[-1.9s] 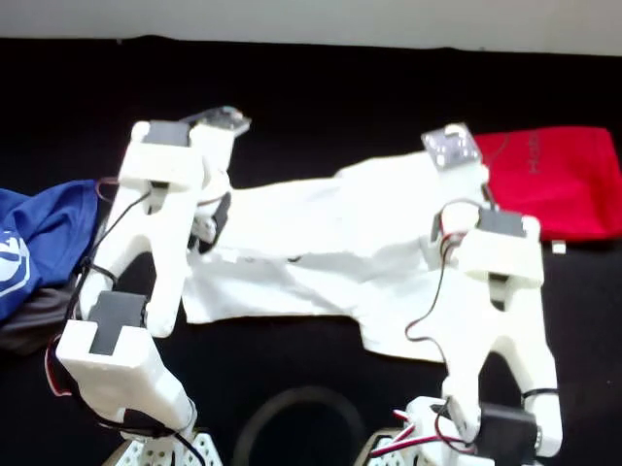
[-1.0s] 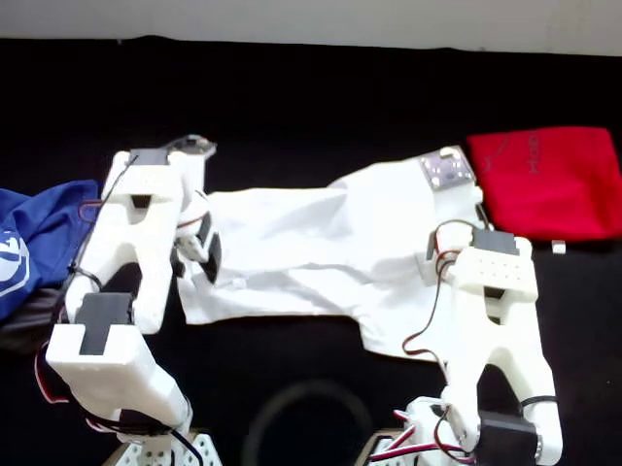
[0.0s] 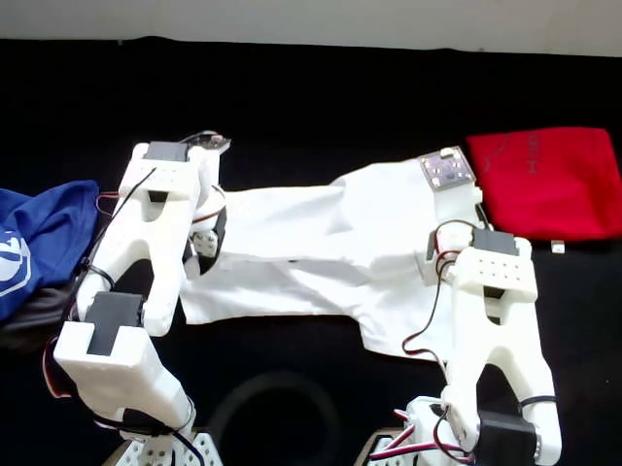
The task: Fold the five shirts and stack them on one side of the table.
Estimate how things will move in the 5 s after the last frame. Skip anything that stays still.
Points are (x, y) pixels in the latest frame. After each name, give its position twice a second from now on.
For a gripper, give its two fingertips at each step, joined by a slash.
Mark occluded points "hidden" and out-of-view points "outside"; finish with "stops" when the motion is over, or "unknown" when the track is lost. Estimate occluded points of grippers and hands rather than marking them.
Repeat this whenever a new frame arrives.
white printed T-shirt: (336, 253) (336, 255) (337, 259) (340, 260) (342, 262) (343, 262) (343, 263) (352, 264) stops
left gripper: (193, 269)/(202, 275) (193, 277)/(202, 283) (201, 279)/(210, 284) (223, 276)/(231, 282) (244, 274)/(253, 280) (252, 272)/(261, 278) (252, 272)/(261, 277) (254, 273)/(263, 277) (269, 277)/(278, 283) (278, 281)/(286, 286) (274, 277)/(282, 283)
right gripper: (438, 272)/(449, 272) (436, 287)/(448, 287) (466, 290)/(477, 292) (464, 299)/(479, 302) (462, 308)/(481, 311) (462, 315)/(479, 318) (463, 321)/(473, 323) (506, 312)/(516, 315) (513, 318)/(527, 321) (501, 324)/(515, 328) (505, 321)/(517, 324)

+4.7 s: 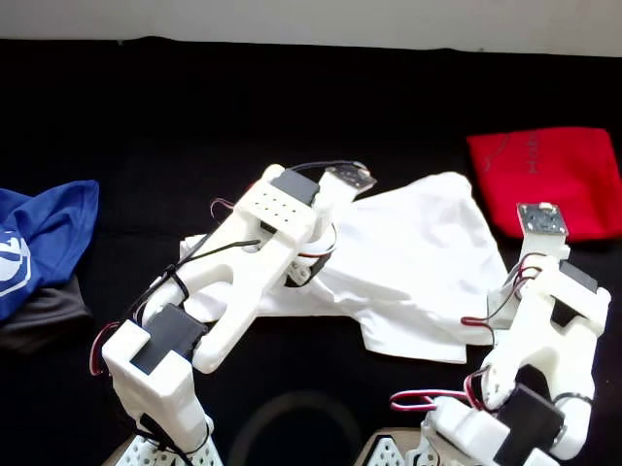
white printed T-shirt: (356, 266) (357, 266) (358, 265) (351, 256) stops
left gripper: (278, 281)/(286, 286) (271, 275)/(279, 281) (264, 270)/(273, 275) (241, 230)/(250, 235) (227, 243)/(245, 252) (213, 260)/(245, 269) (219, 286)/(249, 293) (230, 300)/(262, 311) (242, 308)/(276, 324) (250, 317)/(291, 322) (253, 321)/(297, 319)
right gripper: (498, 323)/(510, 327) (511, 319)/(522, 322) (524, 315)/(534, 317) (516, 235)/(526, 238) (502, 192)/(512, 194) (500, 196)/(509, 198) stops

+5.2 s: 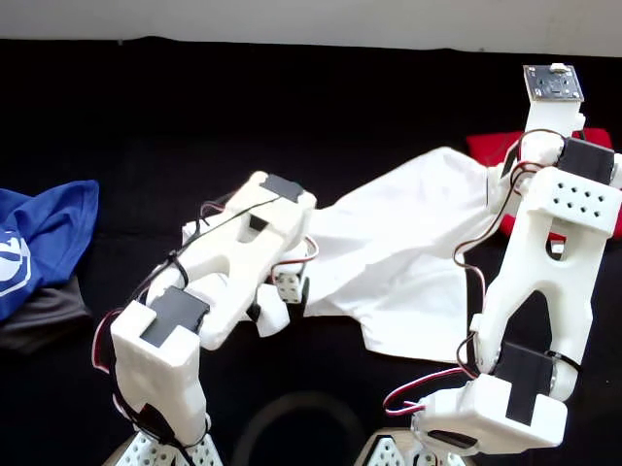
white printed T-shirt: (349, 254) (348, 254) (344, 254) (342, 254) (342, 254) (341, 253) (341, 253) (340, 251) (336, 245) (327, 224) (330, 211)
left gripper: (254, 321)/(297, 318) (251, 317)/(286, 321) (249, 308)/(263, 311) (242, 305)/(260, 307) (241, 307)/(266, 310) (241, 300)/(257, 303) (241, 299)/(260, 302) (223, 279)/(233, 281) (209, 257)/(220, 258) (161, 202)/(173, 203) (111, 175)/(125, 179)
right gripper: (500, 196)/(509, 198) (500, 196)/(509, 198) (499, 196)/(508, 198) (499, 196)/(508, 198) (499, 196)/(508, 198) (499, 196)/(508, 198) (499, 196)/(508, 198) (497, 195)/(506, 196) (492, 175)/(502, 177) (485, 107)/(500, 108) (523, 65)/(549, 70)

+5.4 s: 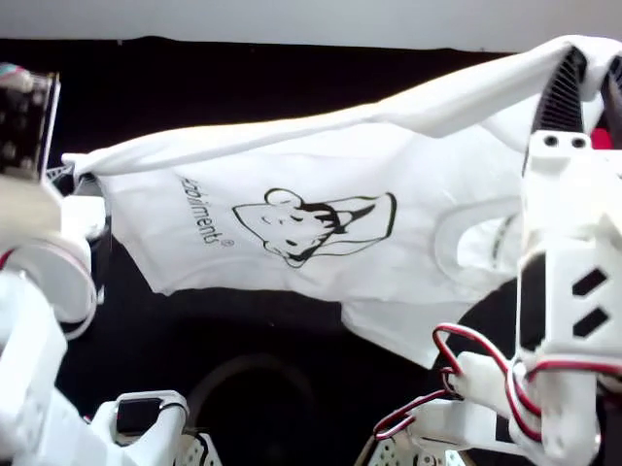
white printed T-shirt: (338, 204) (337, 253) (333, 222) (322, 228) (311, 234) (306, 243) stops
left gripper: (70, 169)/(87, 175) (47, 197)/(67, 203) (104, 173)/(119, 175) (127, 181)/(139, 184) (149, 190)/(160, 193) (154, 224)/(162, 228) (162, 269)/(171, 274) (167, 290)/(176, 295) (169, 294)/(180, 298) (149, 247)/(160, 251) (172, 232)/(182, 236)
right gripper: (576, 47)/(615, 55) (617, 141)/(620, 149) (536, 36)/(564, 40) (487, 86)/(507, 89) (438, 137)/(451, 138) (416, 184)/(427, 184) (424, 240)/(434, 240) (432, 265)/(443, 265) (438, 270)/(452, 270) (437, 266)/(461, 266) (409, 229)/(427, 229)

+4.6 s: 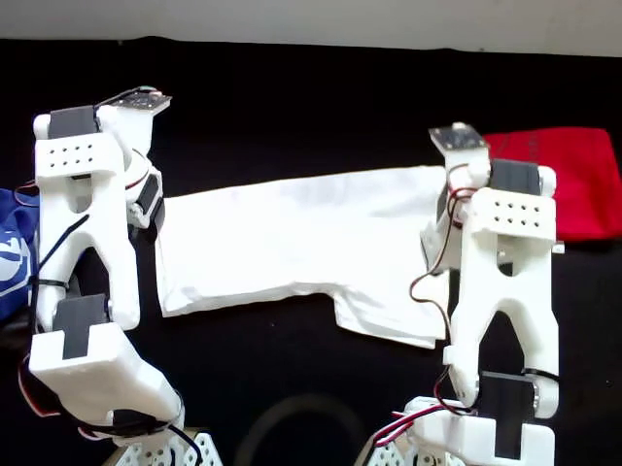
white printed T-shirt: (308, 245) (307, 244) (299, 237) stops
left gripper: (144, 235)/(155, 239) (179, 231)/(189, 235) (167, 212)/(176, 216) (155, 204)/(164, 207) (146, 242)/(159, 246) (140, 272)/(155, 277) stops
right gripper: (437, 265)/(463, 265) (401, 219)/(418, 219) (408, 225)/(420, 225) (406, 200)/(418, 200) (398, 218)/(410, 217) (386, 243)/(399, 240) (363, 295)/(377, 290) (372, 324)/(398, 315) (371, 310)/(398, 301) (365, 333)/(391, 322) (369, 325)/(393, 310)

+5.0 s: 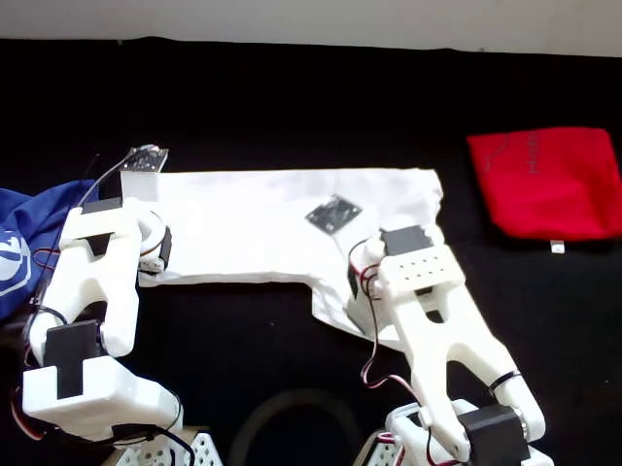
white printed T-shirt: (296, 239) (296, 239) (295, 234) (293, 229) (292, 226) (291, 224) (291, 223) (291, 223) (290, 219) stops
right gripper: (369, 325)/(393, 310) (363, 348)/(373, 341) (372, 302)/(382, 296) (381, 257)/(391, 252) (384, 220)/(394, 215) (386, 186)/(395, 181) (387, 202)/(396, 198) (384, 214)/(395, 210) (384, 199)/(396, 193) (383, 176)/(397, 168) (394, 167)/(415, 161)

